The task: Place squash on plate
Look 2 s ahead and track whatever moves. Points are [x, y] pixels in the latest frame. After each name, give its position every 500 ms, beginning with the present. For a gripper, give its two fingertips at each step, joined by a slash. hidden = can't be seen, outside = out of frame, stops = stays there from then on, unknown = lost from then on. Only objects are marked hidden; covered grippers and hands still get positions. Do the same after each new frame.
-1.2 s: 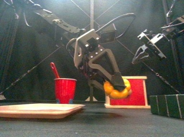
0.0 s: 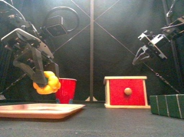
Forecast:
yellow pepper-shaped squash: [47, 83] [47, 88] [47, 94] [46, 98] [46, 98]
left gripper: [43, 87]/[57, 84] [43, 93]/[57, 89] [43, 98]/[58, 94] [41, 99]/[59, 95] [44, 75]/[58, 80]

